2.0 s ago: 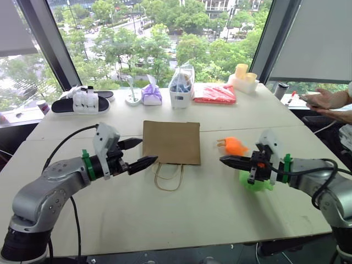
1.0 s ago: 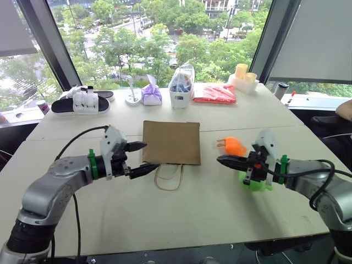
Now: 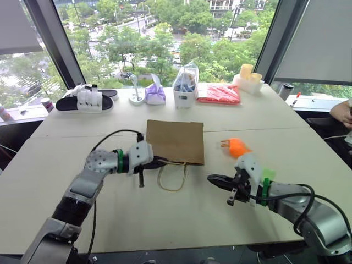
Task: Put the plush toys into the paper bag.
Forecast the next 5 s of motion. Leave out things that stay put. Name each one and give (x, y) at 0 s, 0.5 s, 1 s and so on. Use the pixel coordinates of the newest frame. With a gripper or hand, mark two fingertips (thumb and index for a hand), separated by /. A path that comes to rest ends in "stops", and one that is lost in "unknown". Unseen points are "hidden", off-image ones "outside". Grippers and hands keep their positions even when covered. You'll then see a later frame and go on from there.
green plush toy: (259, 178) (254, 177) (250, 175) (255, 177) (255, 176) (248, 167) (218, 151) (175, 146) (166, 149) (169, 152) (170, 153)
orange plush toy: (237, 148) (234, 147) (229, 146) (233, 147) (233, 147) (233, 147) (233, 147) (233, 147) (232, 147) (232, 146) (228, 146)
left gripper: (168, 160)/(168, 163) (184, 139)/(185, 141) (179, 85)/(180, 87) (179, 111)/(181, 113) (180, 115)/(181, 117) (181, 109)/(183, 110) (183, 105)/(185, 107) (186, 105)/(188, 106) (183, 105)/(185, 107) (182, 106)/(183, 108) (180, 106)/(182, 108)
right gripper: (207, 178)/(209, 177) (172, 161)/(174, 159) (168, 154)/(170, 153) (200, 165)/(205, 158) (231, 179)/(247, 165) (236, 173)/(248, 162) (209, 154)/(216, 147) (165, 147)/(173, 139) (172, 148)/(184, 138) (202, 151)/(215, 140) (218, 150)/(229, 141)
hand on the left: (350, 117)/(351, 124) (346, 115)/(350, 122) (341, 113)/(347, 119) (346, 116)/(350, 122) stops

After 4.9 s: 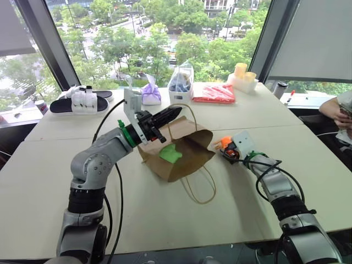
brown paper bag: (177, 148) (175, 148) (174, 147) (176, 147) (177, 147) (177, 148) (174, 137) (181, 149) (182, 148) stops
green plush toy: (171, 153) (170, 153) (170, 152) (172, 153) (171, 153) (171, 153) (171, 146) hidden hidden hidden hidden
orange plush toy: (230, 146) (220, 147) (198, 145) (185, 145) (183, 146) (183, 146) (184, 134) hidden hidden hidden hidden
left gripper: (180, 107)/(182, 108) (180, 106)/(182, 107) (181, 105)/(183, 106) (180, 105)/(182, 107) (179, 105)/(181, 107) (178, 105)/(180, 107) (177, 91)/(179, 93) (170, 101)/(173, 104) (149, 110)/(160, 116) (147, 132)/(156, 141) (151, 142)/(158, 153)
right gripper: (220, 150)/(231, 141) (212, 149)/(219, 142) (191, 147)/(197, 140) (179, 145)/(188, 137) (197, 173)/(212, 161) (206, 177)/(211, 173) (205, 132)/(208, 131) (205, 122)/(210, 120) (215, 97)/(231, 92) (228, 131)/(242, 128) (194, 153)/(199, 151)

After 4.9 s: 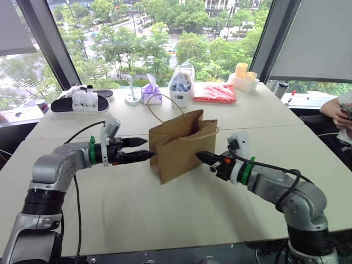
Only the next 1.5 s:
brown paper bag: (183, 147) (182, 148) (189, 147) (201, 142)
left gripper: (148, 141)/(155, 153) (161, 145)/(168, 153) (172, 145)/(176, 149) (179, 138)/(181, 140)
right gripper: (195, 153)/(201, 152) (189, 150)/(192, 148) (211, 154)/(215, 152) (250, 164)/(253, 163)

